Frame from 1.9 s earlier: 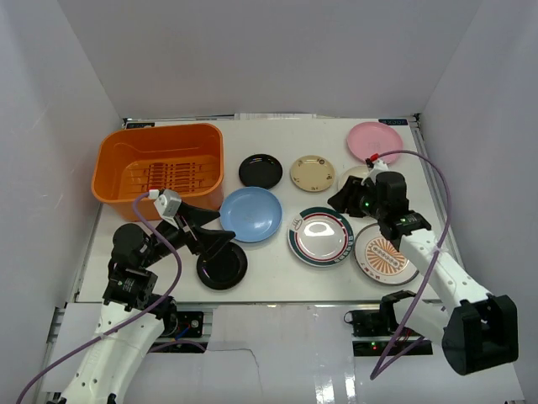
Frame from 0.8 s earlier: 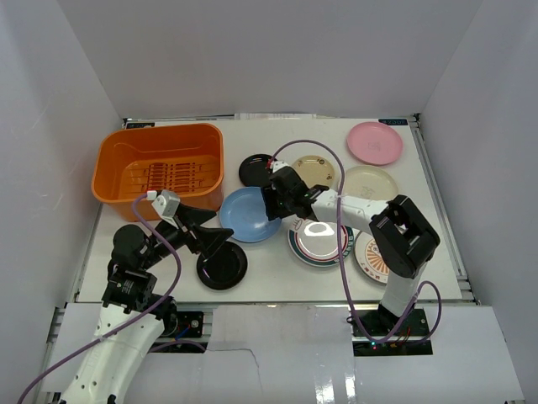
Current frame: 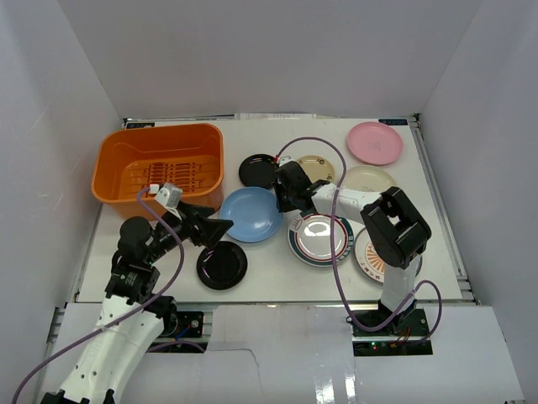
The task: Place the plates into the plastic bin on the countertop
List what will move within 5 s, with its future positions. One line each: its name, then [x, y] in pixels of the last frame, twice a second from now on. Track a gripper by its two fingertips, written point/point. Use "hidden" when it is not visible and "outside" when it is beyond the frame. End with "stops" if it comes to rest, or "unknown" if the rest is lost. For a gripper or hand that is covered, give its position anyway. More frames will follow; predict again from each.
blue plate: [250, 214] [253, 217] [262, 207] [265, 210] [263, 209] [220, 163] [167, 151] [166, 174] [172, 178] stops
large cream plate: [368, 189] [368, 189] [368, 189] [368, 189] [368, 189] [368, 189] [368, 189] [368, 189] [368, 189] [369, 189] [353, 180]
robot's left gripper: [215, 208]/[232, 220] [206, 210]/[225, 212] [206, 220]/[224, 219] [224, 214]/[235, 212] [229, 212]/[229, 212] [217, 159]/[217, 159] [140, 171]/[140, 171] [141, 185]/[143, 182] [142, 172]/[158, 155] [208, 187]/[229, 183] [250, 202]/[269, 205]
robot's right gripper: [278, 206]/[281, 205] [279, 205]/[279, 204] [292, 189]/[292, 189] [293, 195]/[293, 195] [290, 197]/[291, 197] [299, 182]/[315, 176] [326, 197]/[342, 196] [340, 193]/[355, 195] [392, 185]/[407, 196] [391, 206]/[396, 210] [398, 187]/[398, 187]

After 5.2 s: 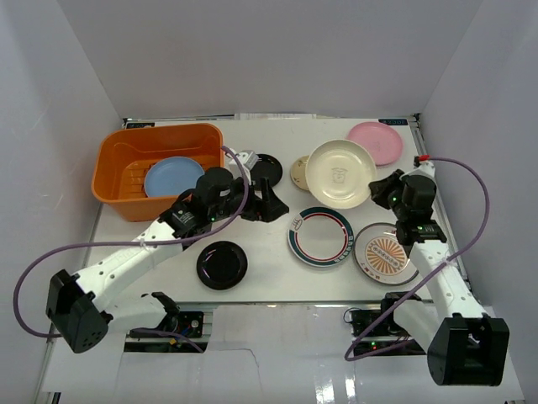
large cream plate: [340, 173] [308, 192] [261, 154] [164, 154] [175, 179] stops
pink plate: [375, 143] [375, 143] [375, 143] [375, 143] [375, 143] [374, 143] [364, 149] [313, 170] [285, 177] [195, 137] [170, 174]
robot's left gripper: [267, 203]/[288, 207] [277, 197]/[280, 197] [232, 157]/[233, 156] [144, 175]/[145, 174] [140, 187]/[160, 169] [172, 168]/[195, 159] [230, 178]/[251, 178] [260, 184]/[283, 186] [265, 187]/[265, 187] [167, 152]/[167, 152] [142, 189]/[146, 184]
robot's right gripper: [372, 184]/[372, 184] [340, 193]/[340, 193] [331, 188]/[348, 190] [332, 185]/[351, 188] [374, 164]/[390, 176] [380, 161]/[393, 174] [389, 163]/[389, 163] [348, 177]/[348, 177] [330, 187]/[332, 187] [324, 193]/[338, 194] [325, 202]/[341, 202]

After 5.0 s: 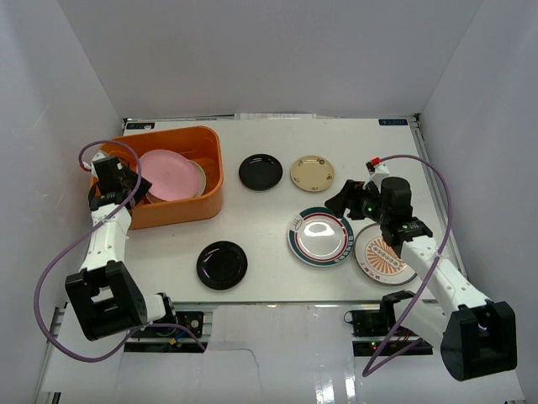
white plate with green and red rim: [320, 237] [320, 237] [319, 237] [308, 239] [300, 230] [292, 222] [287, 208] [221, 173] [167, 161] [170, 182] [176, 183]
robot's left gripper: [142, 190]/[148, 183] [145, 177]/[163, 159] [204, 175]/[222, 174] [216, 199]/[230, 202] [224, 207]/[238, 209] [246, 223]/[261, 223] [262, 220]/[262, 220] [191, 156]/[191, 156] [147, 184]/[147, 184] [140, 189]/[150, 174] [153, 173]/[170, 156]
robot's right gripper: [326, 202]/[342, 202] [325, 210]/[344, 208] [327, 218]/[338, 219] [326, 231]/[326, 232] [326, 209]/[326, 209] [316, 210]/[316, 210] [313, 212]/[316, 212] [315, 202]/[329, 198] [322, 208]/[340, 207] [355, 209]/[379, 218] [412, 224]/[431, 247]

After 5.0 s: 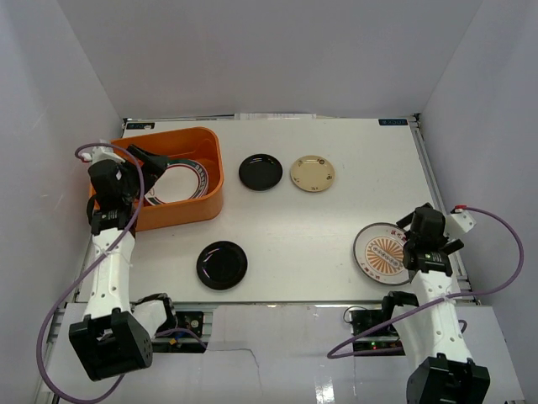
white plate with orange sunburst: [388, 253] [388, 253] [360, 236] [341, 226] [321, 218] [310, 220] [213, 157] [169, 167] [172, 181] [178, 184] [179, 183]
small black plate: [222, 265] [222, 265] [222, 265] [222, 265] [222, 265] [222, 265] [222, 265] [222, 265] [222, 266] [225, 263] [247, 222]
robot's left gripper: [150, 174]/[167, 157] [189, 170]/[207, 165] [220, 185]/[236, 187] [258, 217]/[275, 221] [268, 221]/[285, 222] [281, 213]/[281, 213] [202, 157]/[202, 157] [150, 189]/[150, 189] [142, 195]/[156, 175] [171, 184]/[189, 173] [209, 208]/[223, 208]
robot's right gripper: [412, 222]/[431, 246] [408, 243]/[424, 268] [378, 236]/[383, 244] [370, 232]/[370, 232] [345, 220]/[345, 220] [338, 218]/[338, 219] [330, 211]/[340, 215] [284, 238]/[298, 237] [240, 264]/[251, 262] [249, 262]/[249, 262] [272, 217]/[272, 217]

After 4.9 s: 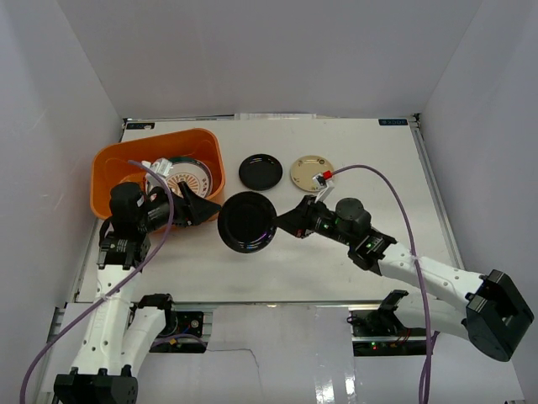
small black plate: [247, 222] [243, 217] [215, 181] [167, 174] [174, 184] stops
small beige patterned plate: [313, 173] [313, 173] [313, 173] [313, 173] [311, 173] [317, 171] [283, 183] [275, 194] [276, 194] [202, 171] [171, 179]
robot's left gripper: [205, 205]/[220, 205] [223, 214]/[223, 214] [177, 166]/[177, 166] [150, 181]/[151, 180] [139, 188]/[155, 168] [162, 163]/[182, 153] [254, 187]/[271, 190] [246, 182]/[260, 183] [252, 184]/[259, 184] [206, 165]/[206, 165] [153, 185]/[153, 185]
robot's right gripper: [272, 220]/[272, 220] [267, 214]/[270, 214] [299, 195]/[312, 196] [323, 196]/[337, 205] [323, 178]/[328, 184] [333, 183]/[333, 183] [302, 189]/[302, 189] [299, 195]/[299, 195] [298, 193]/[298, 193] [291, 195]/[302, 195] [284, 182]/[297, 187]

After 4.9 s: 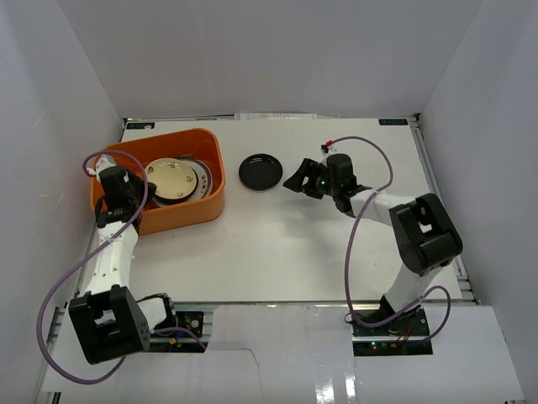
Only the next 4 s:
small black plate: [261, 172] [260, 172] [270, 174] [287, 184] [276, 180] [185, 165] [164, 178] [172, 183] [173, 183]
robot's left gripper: [153, 185]/[153, 185] [147, 195]/[163, 175] [175, 161]/[192, 153] [252, 197]/[270, 198] [259, 191]/[259, 191] [147, 169]/[147, 169] [147, 193]/[150, 190] [143, 193]/[160, 176] [187, 176]/[209, 180]
robot's right gripper: [284, 183]/[298, 188] [276, 173]/[285, 178] [292, 186]/[292, 186] [308, 185]/[308, 185] [304, 194]/[310, 195] [306, 205]/[316, 206] [307, 208]/[319, 209] [308, 207]/[322, 208] [338, 171]/[361, 167]

